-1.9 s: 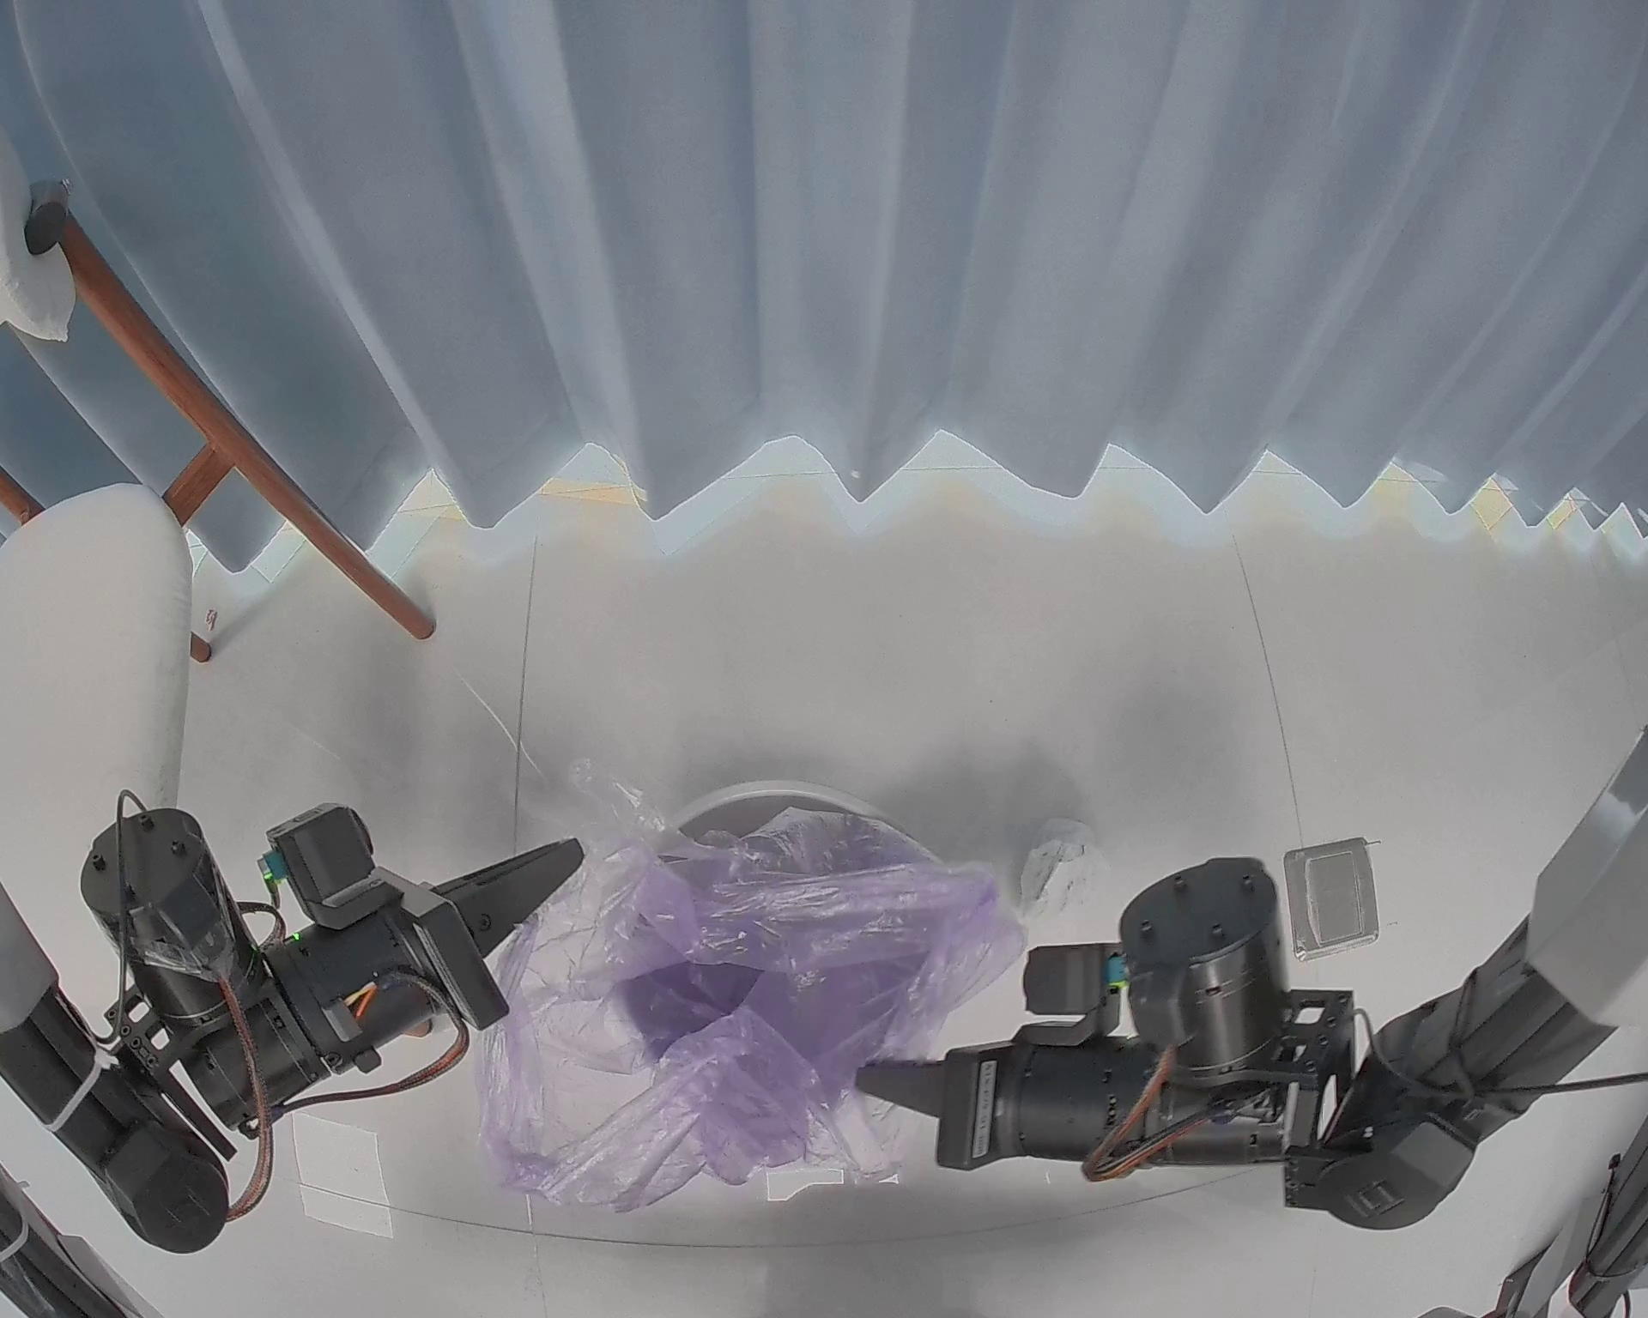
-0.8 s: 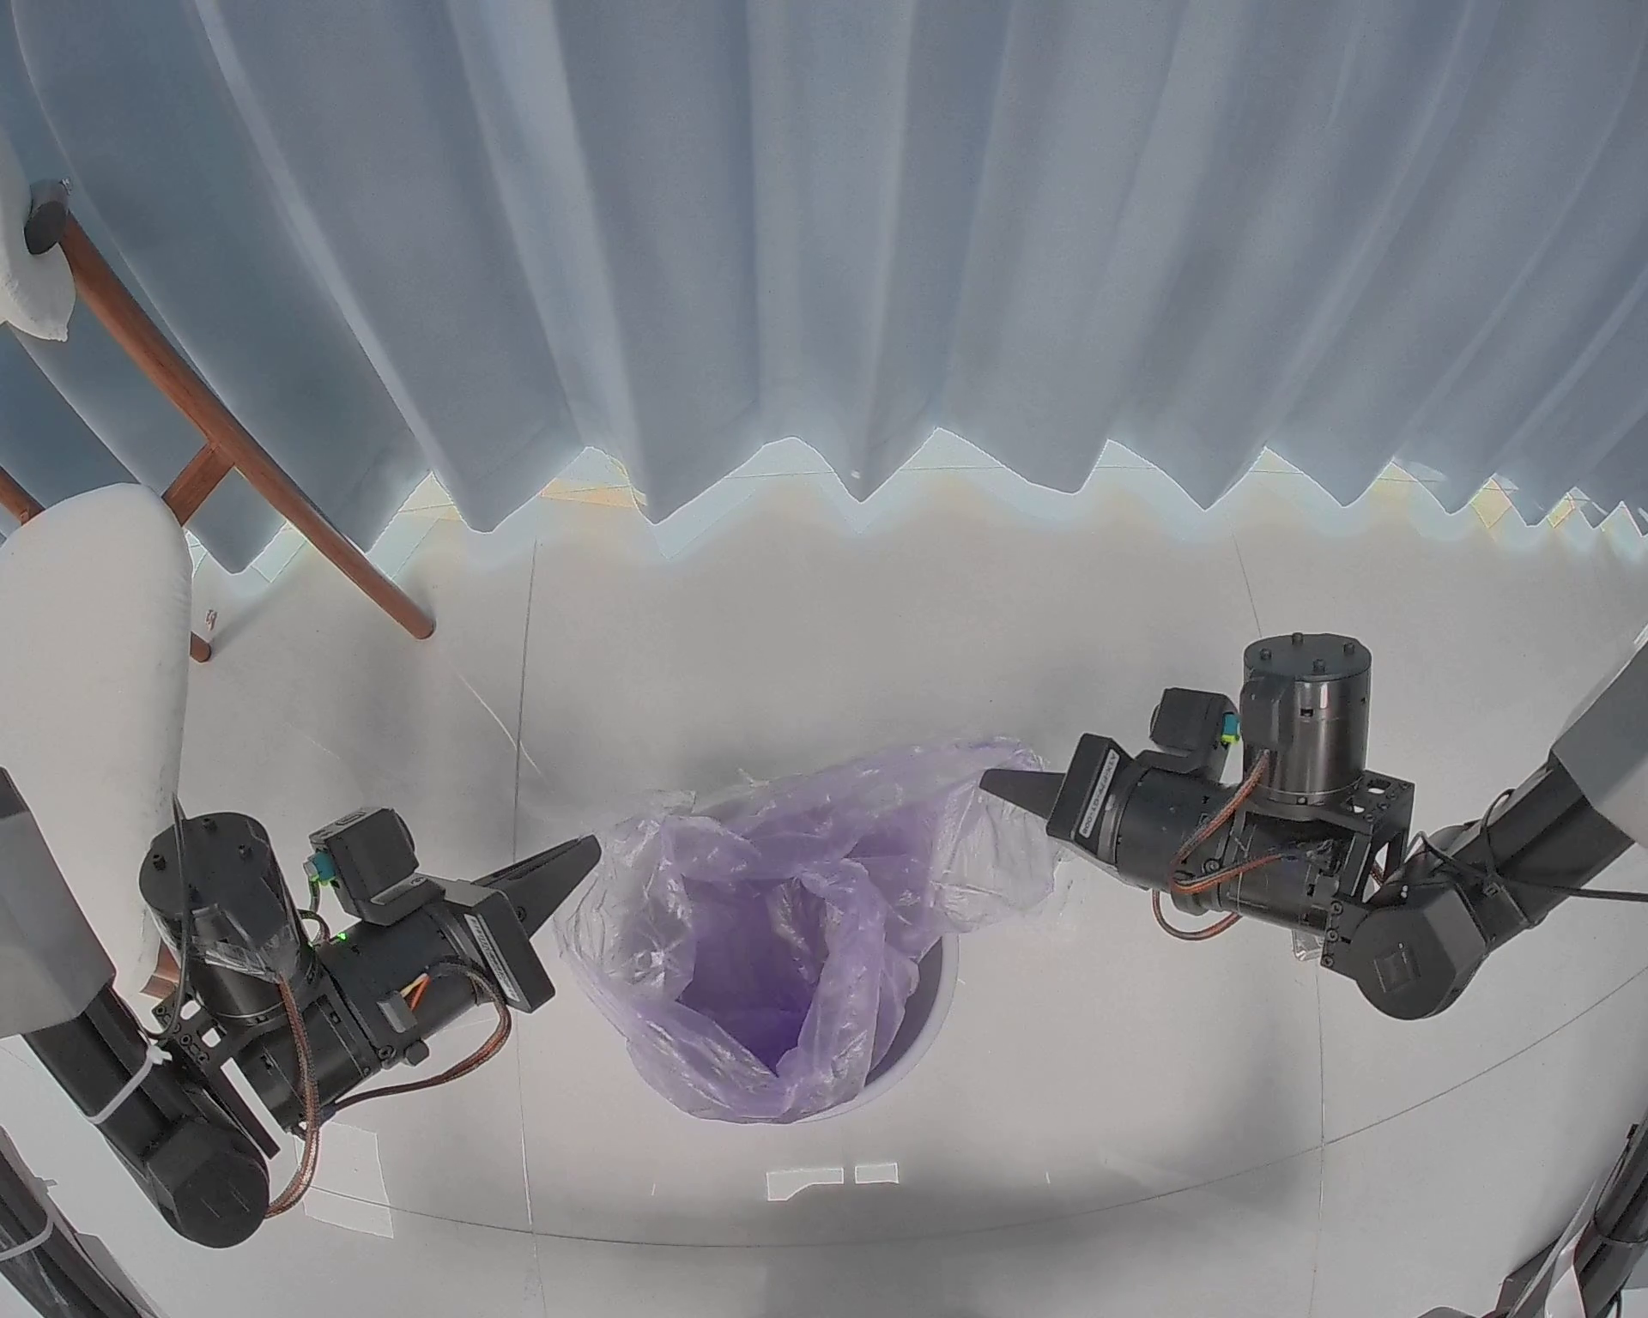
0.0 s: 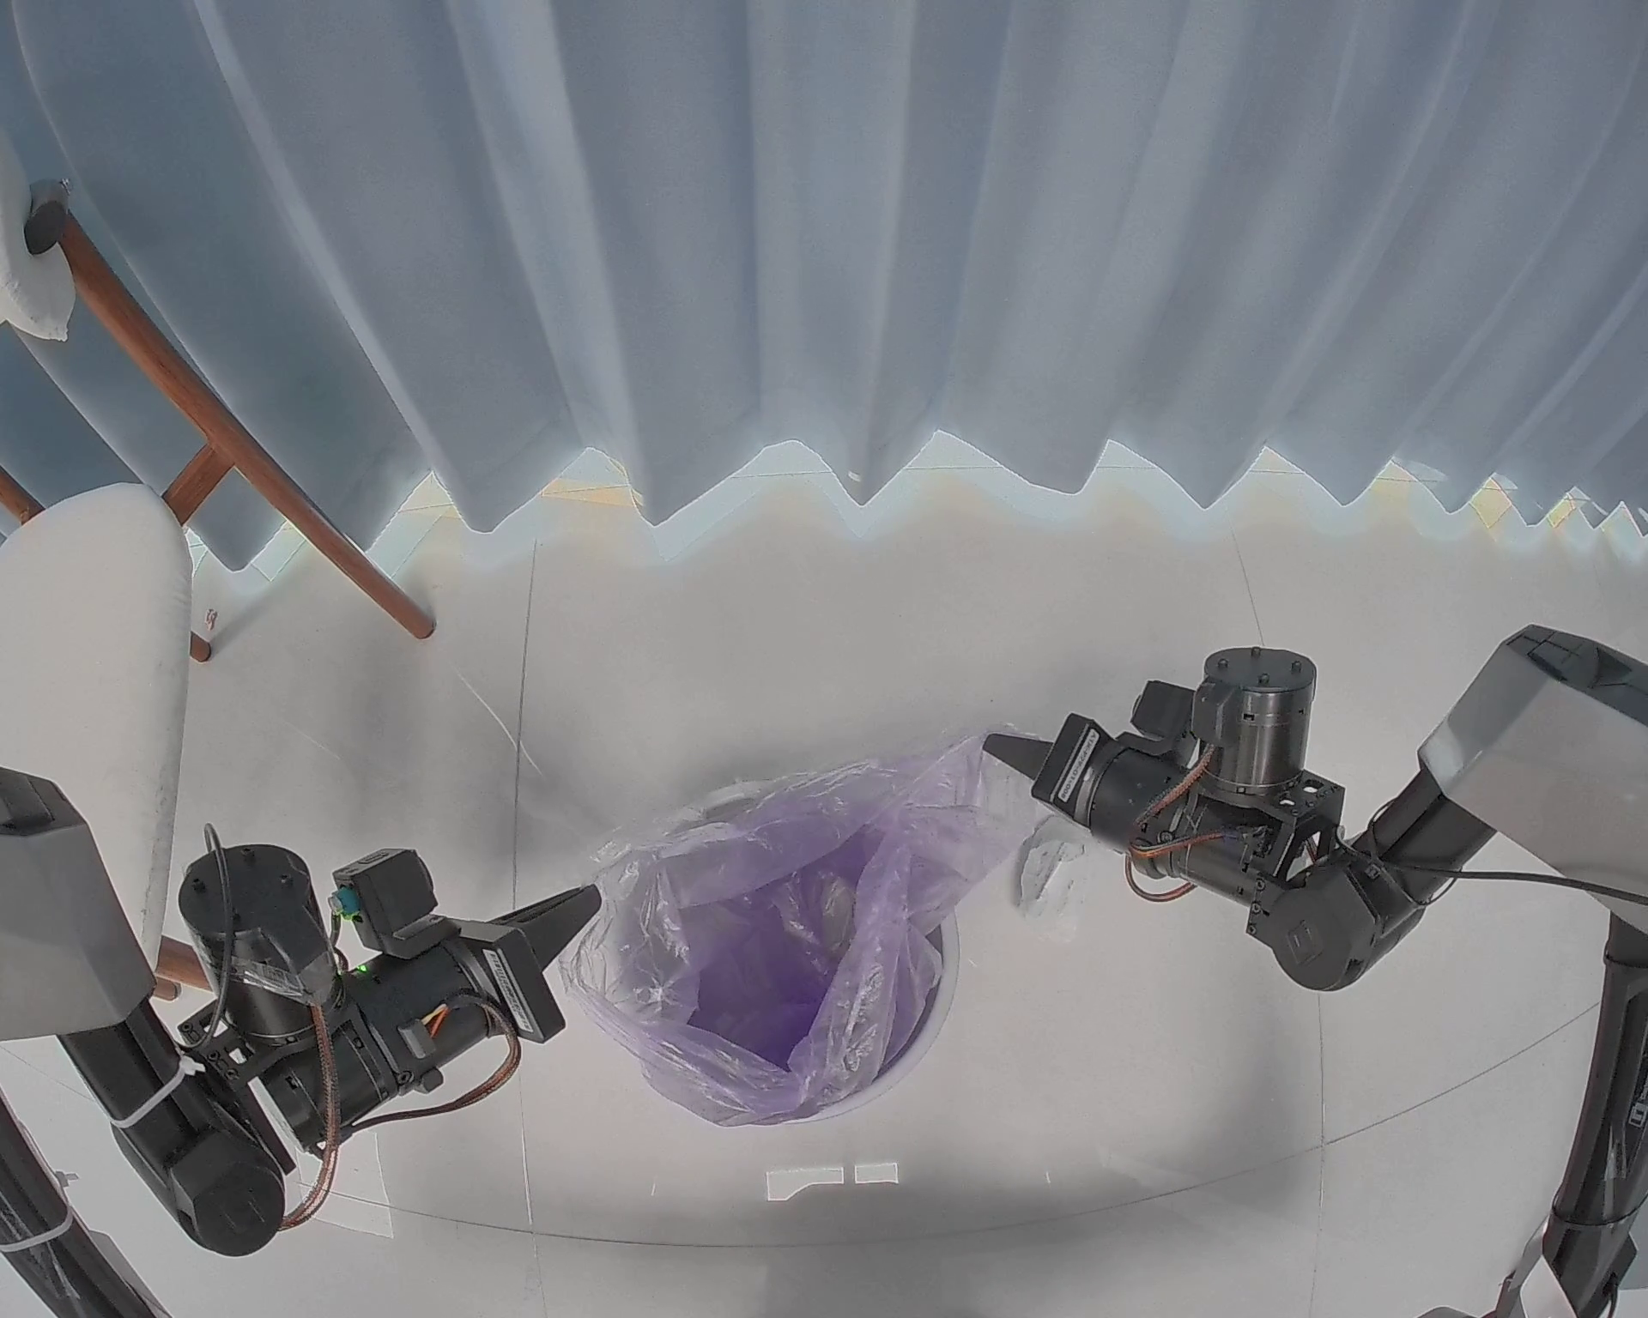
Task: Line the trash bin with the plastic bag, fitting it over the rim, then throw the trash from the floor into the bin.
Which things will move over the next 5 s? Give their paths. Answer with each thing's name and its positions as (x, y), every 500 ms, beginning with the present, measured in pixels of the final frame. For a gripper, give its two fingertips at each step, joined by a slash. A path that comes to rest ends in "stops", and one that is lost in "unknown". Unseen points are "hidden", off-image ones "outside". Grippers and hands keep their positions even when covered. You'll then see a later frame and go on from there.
purple plastic bag: (783, 932) (793, 932) (798, 945) (802, 947) (809, 950) (819, 953) (834, 947) (856, 943) (846, 922) (824, 884) (821, 916)
robot's left gripper: (589, 896)/(594, 896) (598, 916)/(604, 916) (611, 938)/(616, 940) (618, 952)/(624, 953) (627, 971)/(633, 972) (641, 981)/(646, 983) (619, 964)/(625, 965) (615, 966)/(621, 967) (601, 973)/(606, 974) (563, 919)/(569, 920) (589, 1009)/(595, 1011)
robot's right gripper: (994, 749)/(1005, 757) (1013, 808)/(1094, 860) (904, 885)/(1024, 906) (819, 936)/(954, 928) (801, 969)/(939, 930) (792, 983)/(931, 936) (973, 949)/(981, 948) (1070, 975)/(1076, 975) (1046, 841)/(1052, 842) (1016, 681)/(1022, 682) (1052, 885)/(1057, 885)

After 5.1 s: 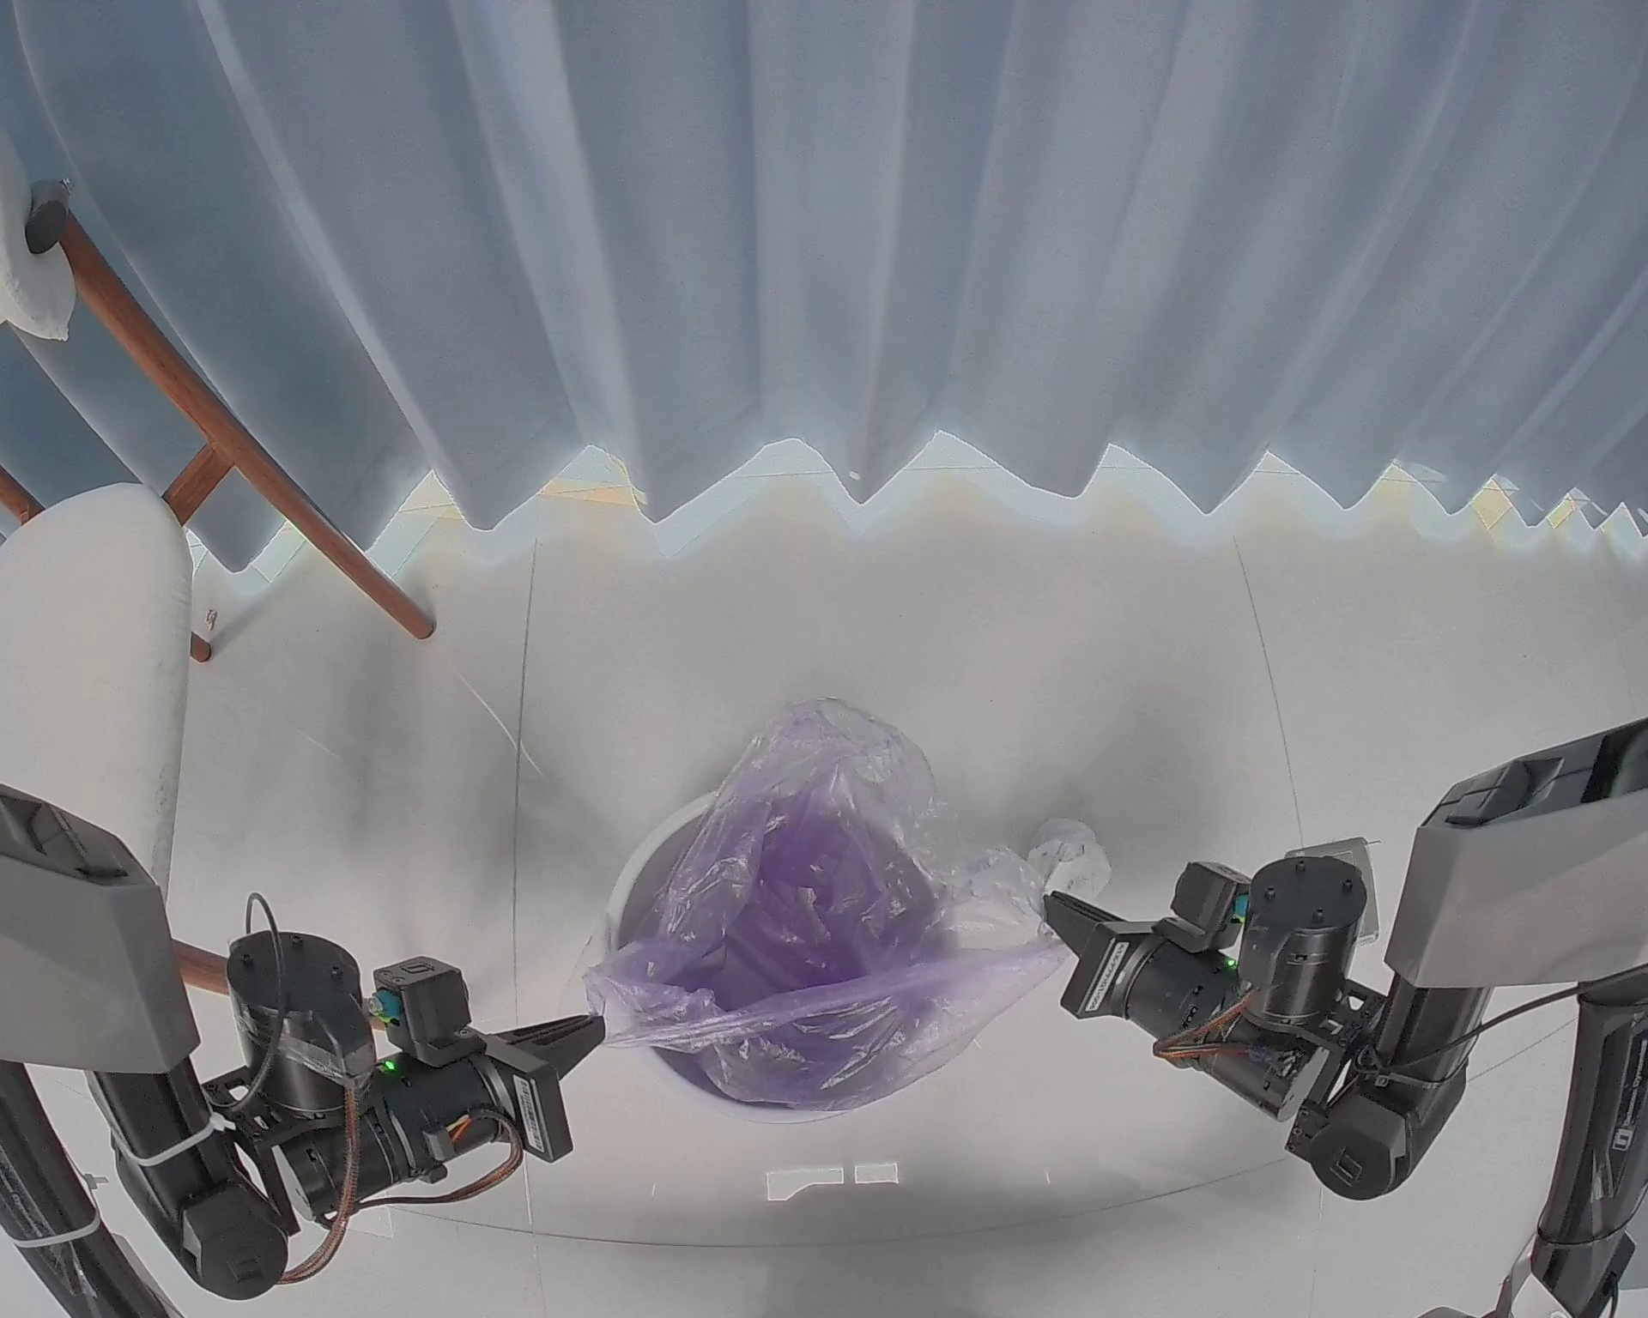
robot's left gripper: (593, 1025)/(599, 1027) (610, 1060)/(616, 1062) (615, 1044)/(621, 1046) (634, 1071)/(640, 1073) (674, 1173)/(681, 1176) (690, 1213)/(696, 1216) (674, 1204)/(729, 1225) (680, 1138)/(809, 1151) (622, 1073)/(746, 1069) (607, 994)/(721, 978) (641, 942)/(738, 918)
robot's right gripper: (1051, 910)/(1057, 910) (1033, 960)/(1046, 961) (1026, 995)/(1099, 1017) (1056, 979)/(1122, 1009) (1044, 981)/(1109, 1019) (1043, 979)/(1109, 1017) (1046, 966)/(1111, 1005) (1053, 960)/(1118, 1000) (1055, 955)/(1119, 995) stops

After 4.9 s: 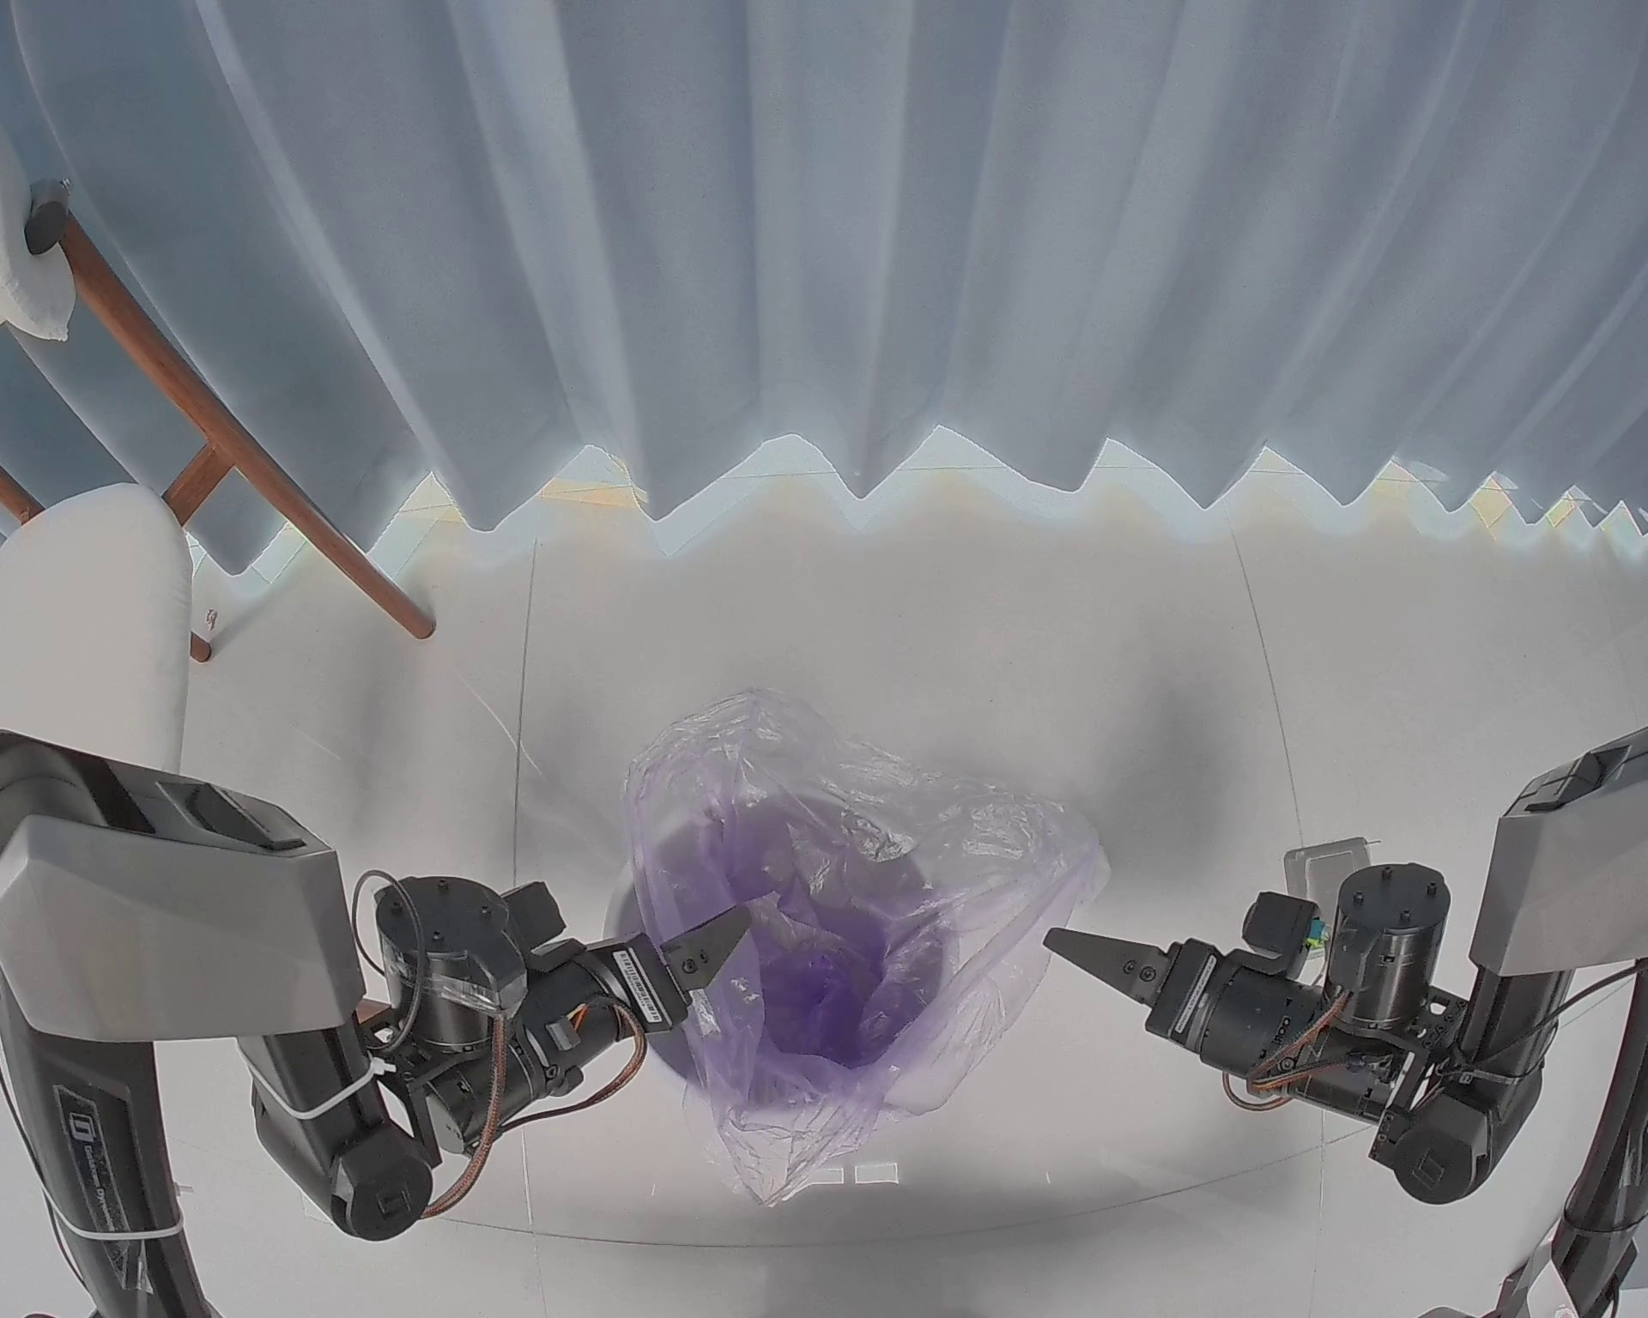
purple plastic bag: (832, 927) (827, 932) (806, 955) (801, 956) (796, 957) (787, 965) (786, 990) (799, 1021) stops
robot's left gripper: (637, 942)/(742, 916) (666, 966)/(672, 964) (553, 1039)/(559, 1039) (545, 1038)/(551, 1038) (551, 1038)/(556, 1038) (554, 1039)/(560, 1040) (549, 1059)/(555, 1059) (536, 1096)/(543, 1098) (544, 1090)/(551, 1092) (521, 1083)/(527, 1084) (463, 1048)/(584, 1069)
robot's right gripper: (1056, 948)/(1121, 986) (1053, 954)/(1117, 992) (1045, 964)/(1111, 1001) (982, 1029)/(1059, 1052) (879, 1031)/(972, 1060) (894, 1009)/(918, 1018) (951, 1082)/(956, 1084) (955, 1115)/(961, 1115) (972, 1105)/(978, 1104) (982, 1091)/(996, 1089) (931, 1138)/(1040, 1115)

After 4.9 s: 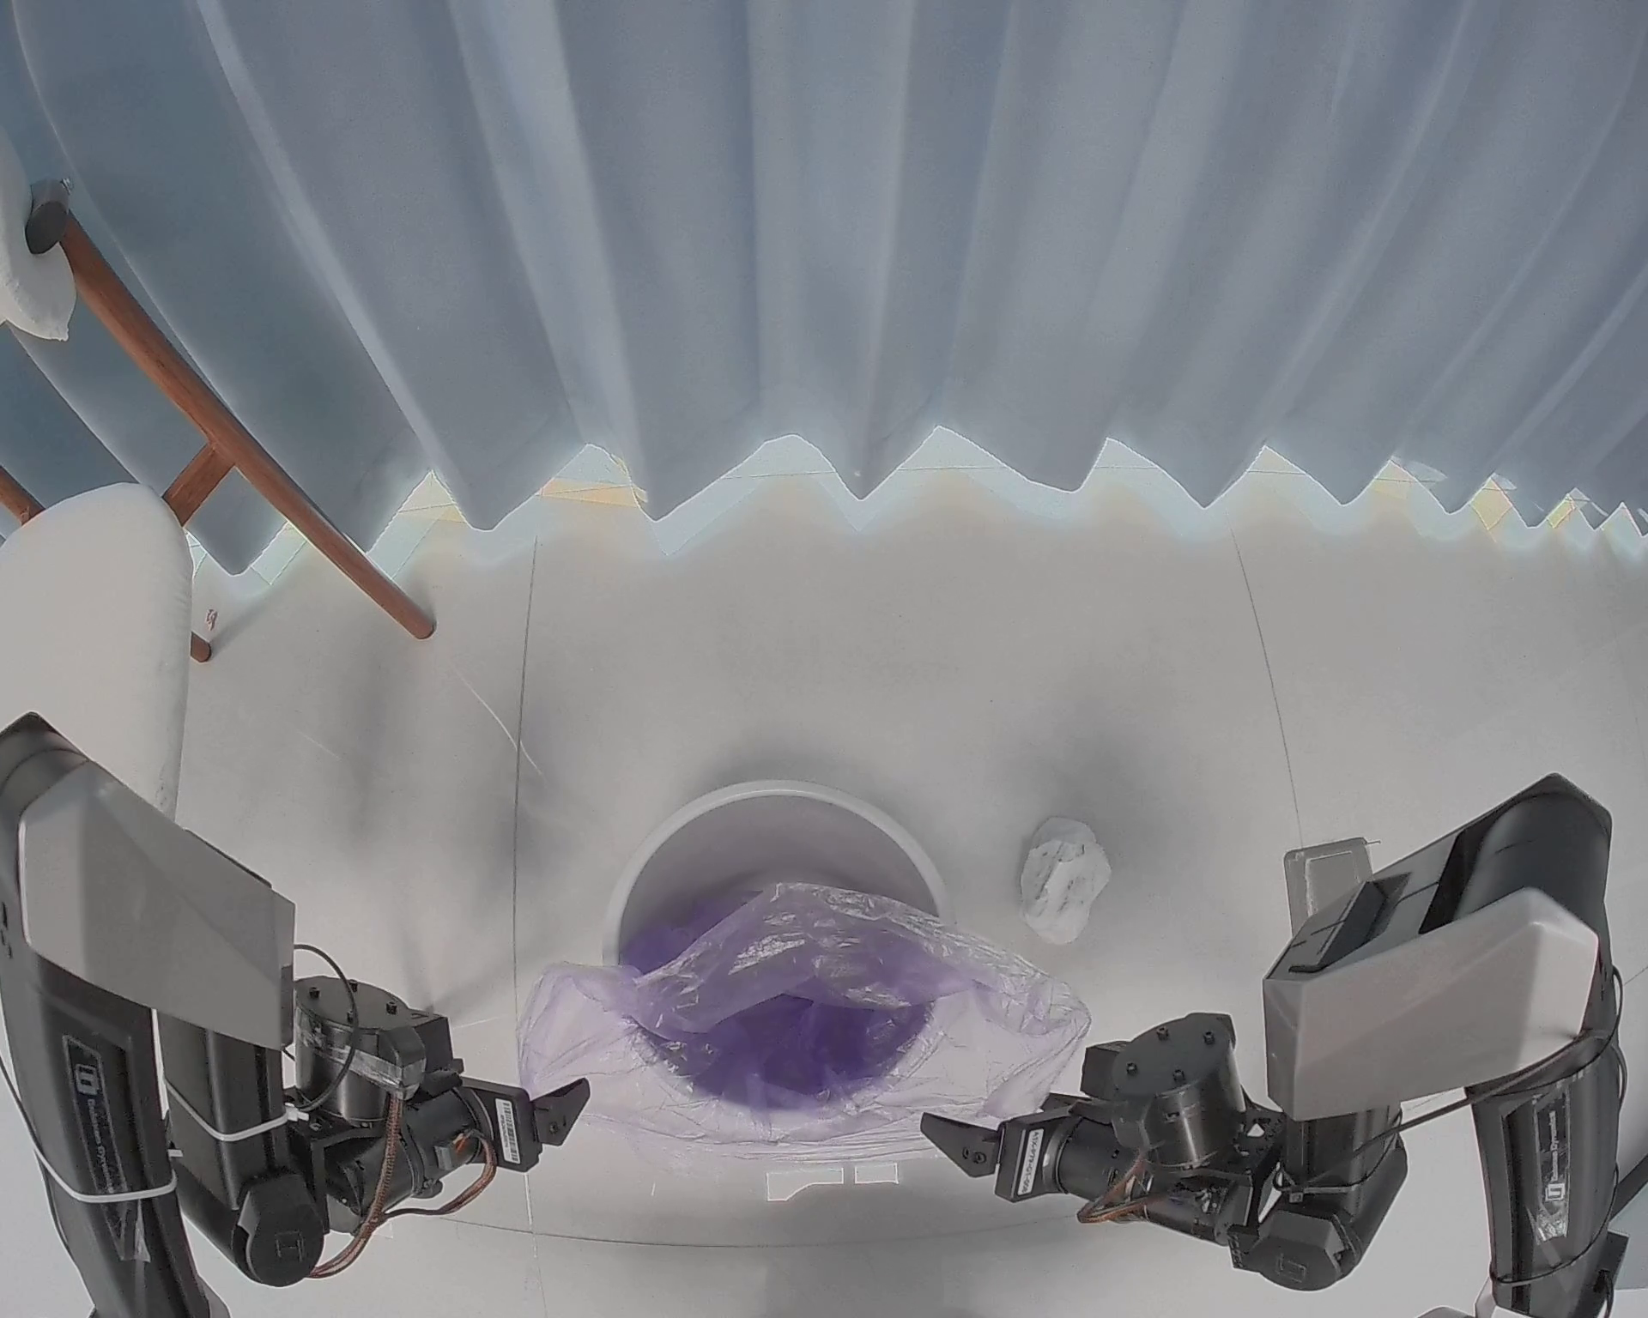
robot's left gripper: (464, 1067)/(580, 1089) (473, 954)/(604, 982) (487, 778)/(614, 820) (501, 448)/(585, 338) (542, 568)/(636, 527) (526, 688)/(647, 769) (582, 839)/(676, 941) (579, 892)/(663, 993) (605, 936)/(658, 999) (633, 961)/(636, 966) (602, 911)/(606, 914)
robot's right gripper: (934, 1123)/(1044, 1105) (930, 1151)/(1038, 1120) (958, 1063)/(1052, 1042) (968, 989)/(1057, 979) (947, 915)/(1044, 915) (971, 908)/(1081, 857) (954, 974)/(1058, 905) (959, 1005)/(1061, 937) (965, 998)/(1066, 933) (986, 973)/(1051, 934) (1019, 877)/(1024, 876)

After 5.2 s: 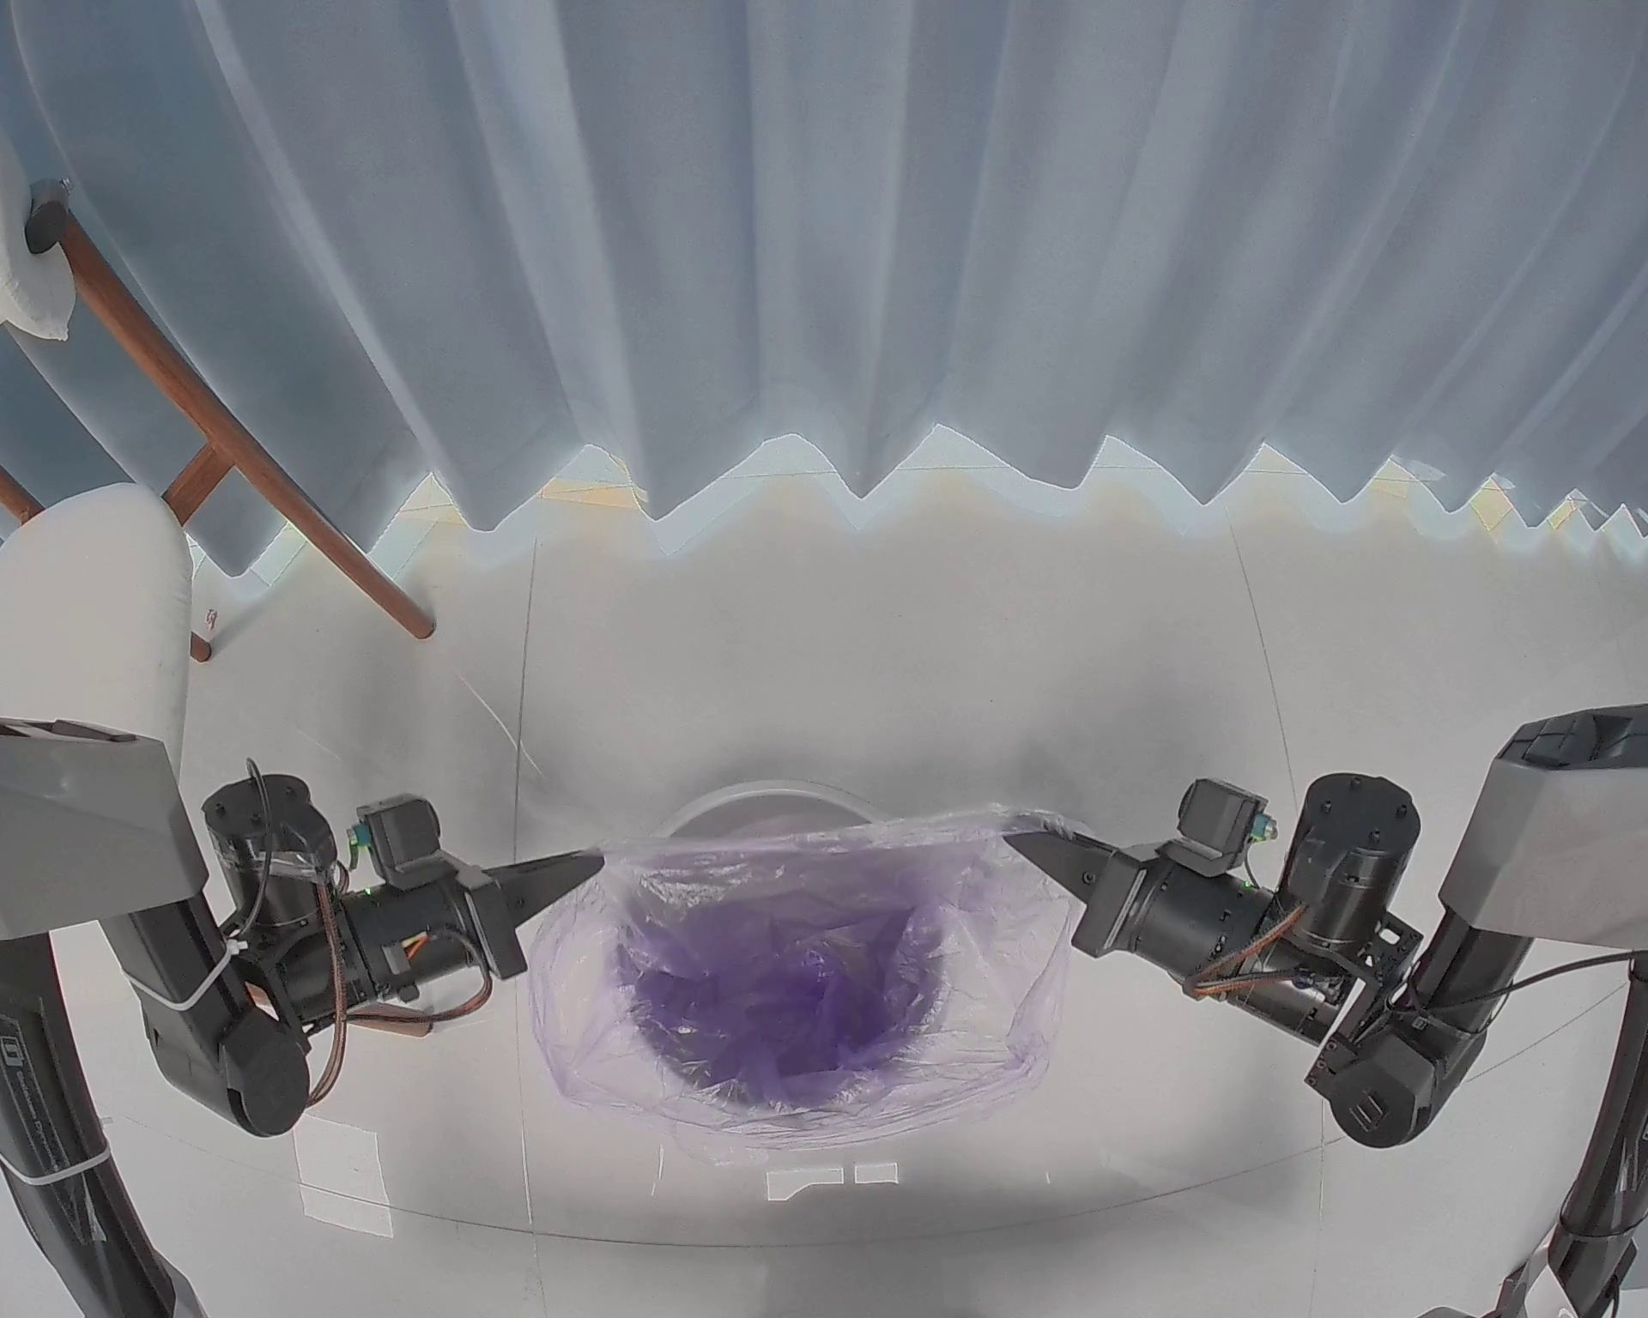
purple plastic bag: (801, 978) (785, 914) (785, 921) (786, 928) (788, 934) stops
robot's left gripper: (593, 858)/(597, 860) (620, 736)/(623, 735) (639, 739)/(641, 737) (642, 788)/(643, 786) (621, 807)/(622, 805) (563, 854)/(598, 801) (498, 861)/(533, 798) (520, 864)/(557, 802) (520, 867)/(558, 806) (525, 881)/(563, 820) (531, 896)/(569, 835)
robot's right gripper: (1015, 833)/(1019, 833) (984, 758)/(988, 760) (985, 728)/(988, 731) (996, 767)/(999, 770) (990, 801)/(992, 805) (1007, 749)/(1029, 836) (1042, 796)/(1070, 880) (986, 827)/(1029, 903) (1004, 893)/(1007, 898) (1026, 900)/(1030, 902) (1020, 944)/(1028, 947)

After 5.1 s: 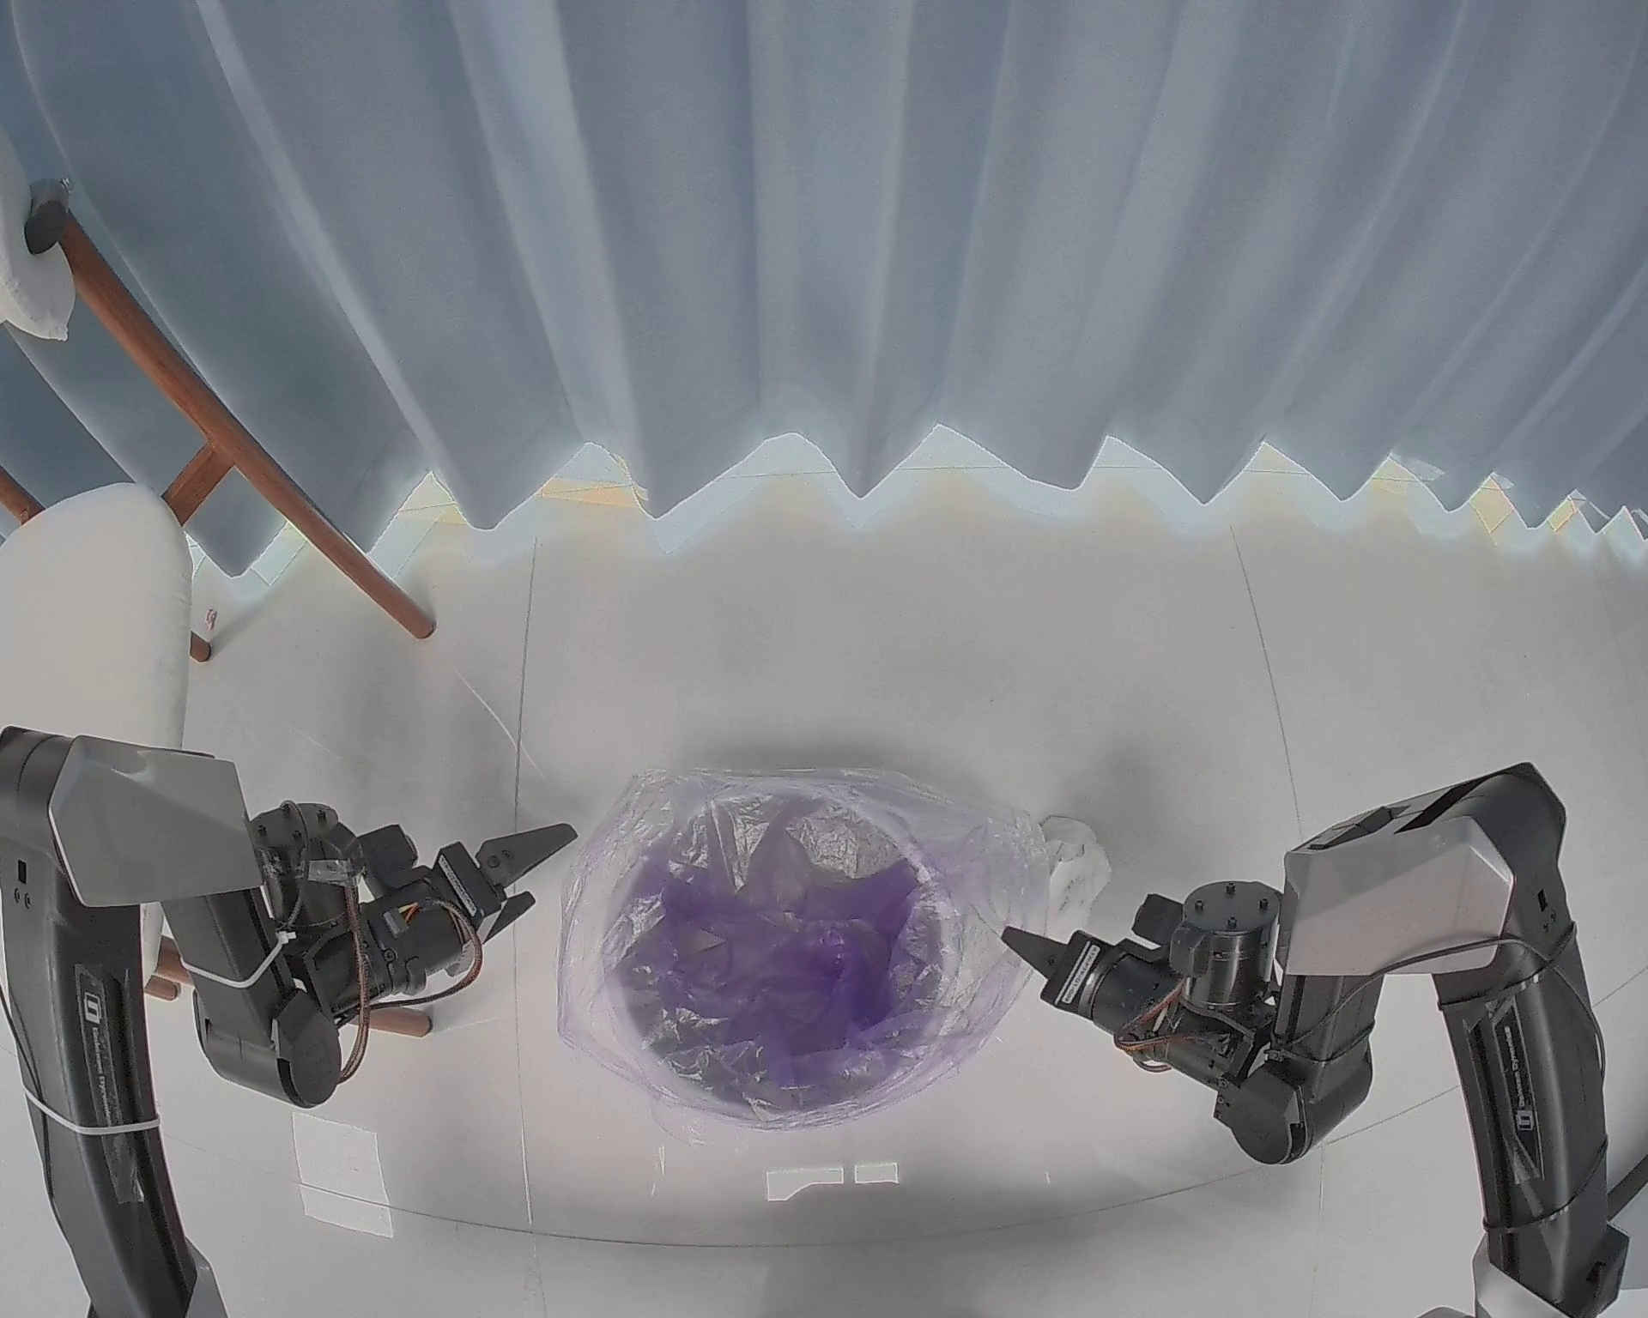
purple plastic bag: (796, 940) (796, 940) (797, 938) (801, 934) (802, 918) (800, 894) (798, 870) (798, 844) stops
robot's left gripper: (531, 896)/(570, 835) (588, 922)/(633, 865) (595, 888)/(597, 884) (588, 906)/(590, 903) (577, 922)/(592, 903) (490, 817)/(524, 748) (461, 701)/(486, 629) (474, 682)/(496, 610) (481, 685)/(503, 615) (483, 691)/(507, 621) (492, 704)/(519, 637)
robot's right gripper: (1012, 939)/(1040, 951) (991, 918)/(1060, 952) (991, 913)/(1060, 947) (999, 891)/(1063, 932) (999, 895)/(1063, 936) (1015, 887)/(1077, 931) (963, 960)/(1029, 994) (924, 929)/(980, 984) (925, 912)/(955, 946) (951, 966)/(955, 968) (968, 989)/(974, 989)

